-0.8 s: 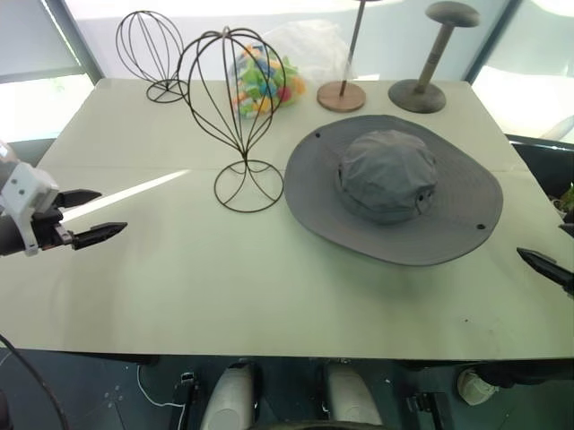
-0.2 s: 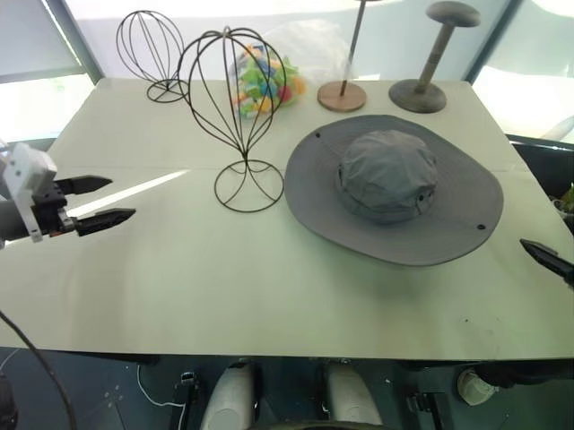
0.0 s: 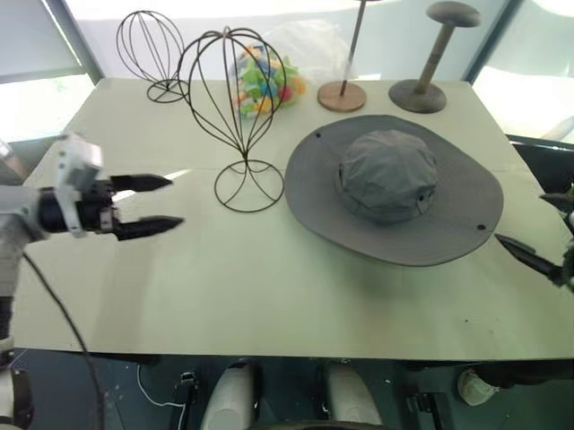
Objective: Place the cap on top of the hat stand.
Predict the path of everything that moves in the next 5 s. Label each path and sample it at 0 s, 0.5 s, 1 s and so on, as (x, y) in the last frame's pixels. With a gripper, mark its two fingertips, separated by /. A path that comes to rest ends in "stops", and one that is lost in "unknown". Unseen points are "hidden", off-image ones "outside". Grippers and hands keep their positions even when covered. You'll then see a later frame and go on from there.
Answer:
gray wide-brimmed hat: (393, 186) (393, 186) (389, 183) (386, 179) (373, 91) (301, 25) (193, 33) (193, 67) (204, 77) (204, 87) (198, 99)
left gripper: (173, 182)/(185, 219) (227, 195)/(228, 237) (234, 191)/(235, 233) (240, 185)/(242, 228) (213, 159)/(223, 200) (158, 132)/(180, 170) (57, 95)/(70, 129) outside (0, 84)/(30, 112) (6, 85)/(37, 113) (15, 86)/(47, 116)
right gripper: (540, 196)/(494, 235) (465, 237)/(441, 285) (442, 220)/(425, 265) (420, 216)/(414, 236) (426, 116)/(425, 126) (390, 34)/(391, 39) (309, 32)/(309, 37) (288, 83)/(289, 88) (294, 108)/(295, 112) (287, 117)/(288, 122) (271, 122)/(272, 126)

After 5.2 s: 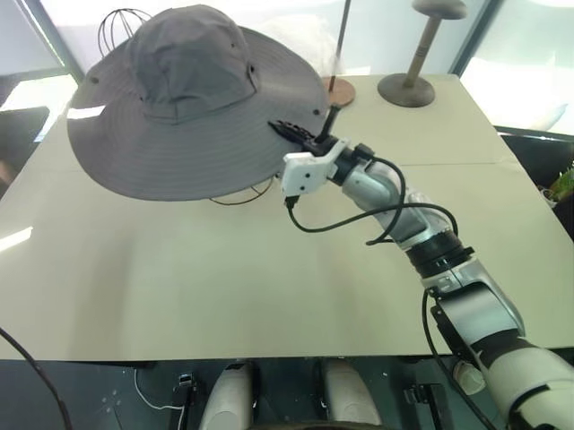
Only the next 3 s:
gray wide-brimmed hat: (195, 99) (191, 102) (196, 107) (208, 107) (204, 106) (207, 112) (215, 115)
left gripper: (20, 82)/(49, 109) (25, 83)/(57, 112) (30, 82)/(61, 111) (39, 75)/(68, 102) (41, 80)/(69, 107) (40, 74)/(67, 101) (51, 60)/(78, 87)
right gripper: (267, 123)/(268, 127) (271, 138)/(271, 151) (278, 111)/(276, 159) (285, 101)/(282, 146) (283, 118)/(283, 133) (298, 111)/(296, 159) (317, 133)/(316, 179)

